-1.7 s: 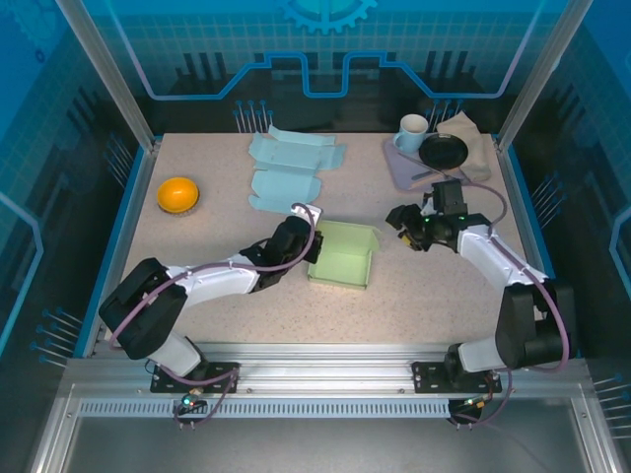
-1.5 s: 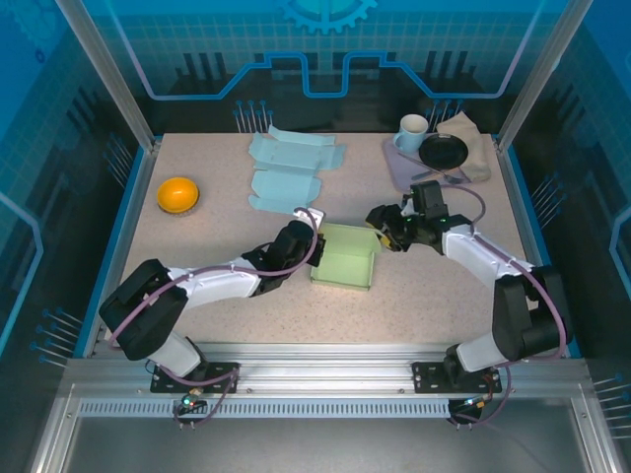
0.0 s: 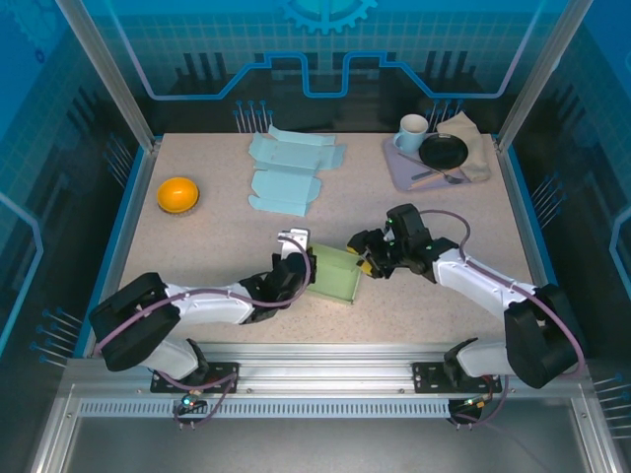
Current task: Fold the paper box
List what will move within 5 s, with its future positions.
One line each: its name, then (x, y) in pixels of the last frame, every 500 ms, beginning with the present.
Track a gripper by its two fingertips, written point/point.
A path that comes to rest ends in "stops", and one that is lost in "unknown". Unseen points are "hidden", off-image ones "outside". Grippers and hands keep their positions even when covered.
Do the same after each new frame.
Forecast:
green paper box: (331, 273) (323, 286) (320, 282) (322, 271) (327, 265) (331, 259) (331, 262) (331, 265) (331, 269) (324, 271) (318, 273)
robot's left gripper: (305, 247)/(306, 247) (298, 260)/(299, 260) (288, 261)/(288, 261) (299, 233)/(300, 233) (306, 235)/(307, 235) (304, 238)/(305, 238) (304, 238)/(304, 238) (307, 241)/(308, 241) (300, 257)/(314, 262) (288, 265)/(309, 273) (286, 269)/(305, 276)
robot's right gripper: (348, 249)/(357, 263) (353, 277)/(365, 286) (362, 256)/(375, 265) (364, 203)/(378, 212) (348, 238)/(362, 246) (346, 240)/(359, 250) (344, 239)/(356, 250) (348, 253)/(358, 261) (350, 260)/(361, 267) (353, 263)/(364, 270) (345, 237)/(359, 244)

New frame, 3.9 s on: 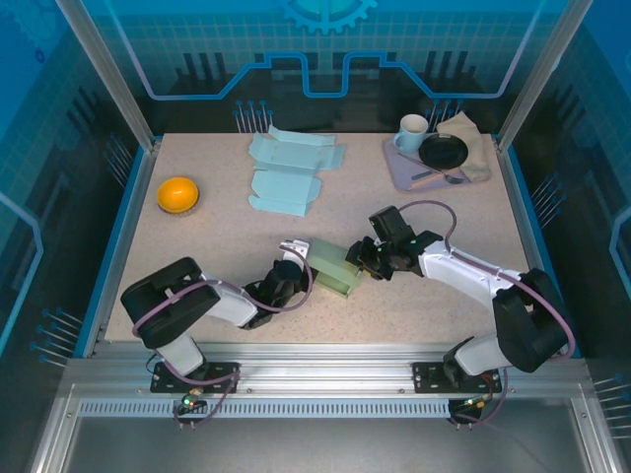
green paper box: (332, 268) (325, 271) stops
robot's left gripper: (303, 256)/(313, 259) (290, 264)/(309, 271) (286, 269)/(305, 276) (285, 269)/(305, 277) (265, 273)/(297, 284) (242, 283)/(273, 282) (270, 274)/(294, 269) (276, 273)/(305, 259) (281, 277)/(307, 258) (284, 282)/(308, 264) (286, 282)/(306, 263)
robot's right gripper: (350, 260)/(361, 268) (352, 261)/(364, 268) (352, 247)/(365, 253) (330, 262)/(349, 266) (333, 270)/(352, 274) (336, 270)/(355, 273) (336, 269)/(354, 268) stops

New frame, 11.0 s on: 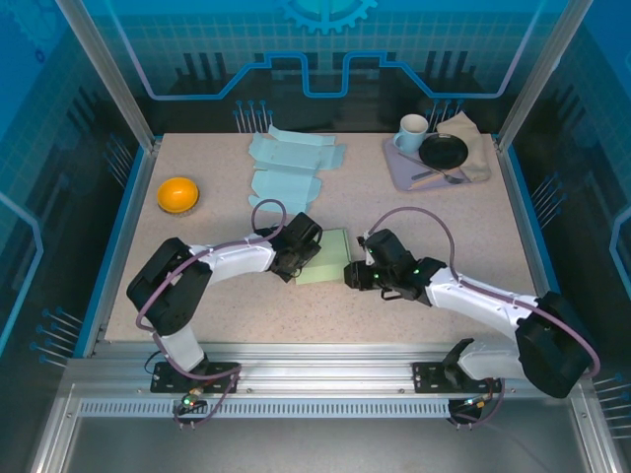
robot's left gripper: (290, 270)/(308, 252) (290, 270)/(308, 252) (289, 266)/(307, 247) (290, 271)/(313, 260) (297, 265)/(319, 256) (308, 281)/(335, 273) (294, 237)/(312, 234) (309, 233)/(325, 231) (307, 238)/(326, 234) (295, 263)/(315, 257) (303, 257)/(322, 251)
robot's right gripper: (348, 274)/(357, 274) (338, 271)/(344, 270) (336, 263)/(341, 263) (343, 258)/(348, 258) (341, 254)/(346, 254) (348, 256)/(353, 258) (364, 245)/(365, 245) (349, 242)/(349, 242) (350, 243)/(351, 244) (353, 285)/(354, 285) (332, 286)/(333, 287)

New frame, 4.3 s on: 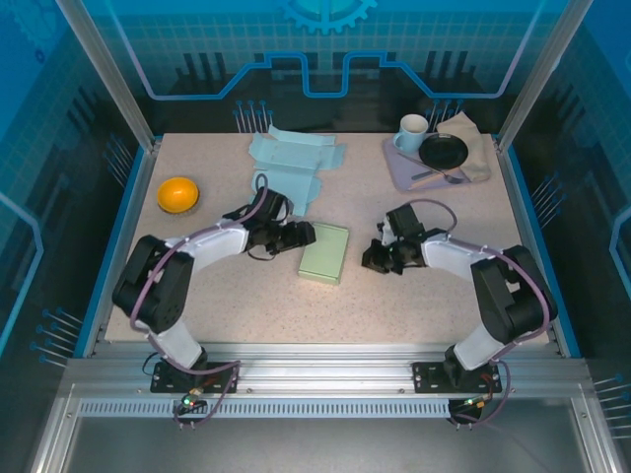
green paper box: (324, 253) (325, 252) (329, 253) (359, 242) (389, 231) (407, 218) stops
light blue paper box blank: (292, 169) (292, 169) (292, 169) (292, 169) (292, 169) (292, 169) (292, 169) (292, 169) (291, 191) (285, 246) (284, 262)
robot's left gripper: (292, 246)/(312, 240) (301, 264)/(321, 258) (276, 254)/(299, 244) (301, 275)/(321, 263) (347, 233)/(362, 225) (374, 218)/(390, 211) (294, 178)/(315, 174) (300, 209)/(312, 212) (300, 226)/(300, 226) (296, 301)/(302, 301) (287, 259)/(309, 254)
robot's right gripper: (362, 265)/(363, 265) (336, 285)/(336, 285) (354, 264)/(368, 267) (345, 224)/(362, 221) (397, 226)/(409, 229) (422, 204)/(435, 209) (410, 190)/(428, 193) (392, 200)/(409, 201) (397, 201)/(416, 202) (379, 244)/(398, 243) (356, 238)/(374, 235)

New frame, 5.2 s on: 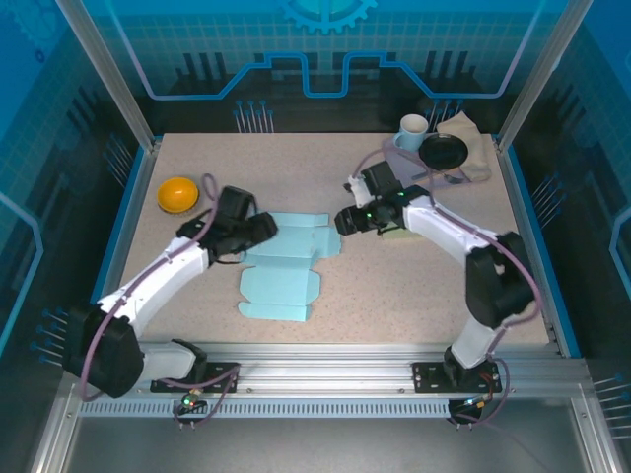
light blue paper box blank: (284, 262) (284, 262) (308, 269) (329, 274) (319, 271) (318, 270) (321, 265) (325, 259) stops
robot's left gripper: (250, 238)/(271, 228) (234, 250)/(252, 240) (247, 234)/(248, 233) (281, 235)/(281, 236) (273, 236)/(273, 236) (270, 235)/(271, 235) (248, 225)/(268, 233) (273, 202)/(295, 216) (293, 202)/(311, 217) (291, 204)/(310, 216) (265, 265)/(283, 267)
robot's right gripper: (340, 226)/(356, 222) (321, 222)/(334, 217) (322, 221)/(333, 216) (334, 217)/(339, 202) (349, 230)/(347, 215) (353, 230)/(352, 226) (361, 211)/(361, 211) (354, 208)/(354, 208) (354, 213)/(354, 213) stops

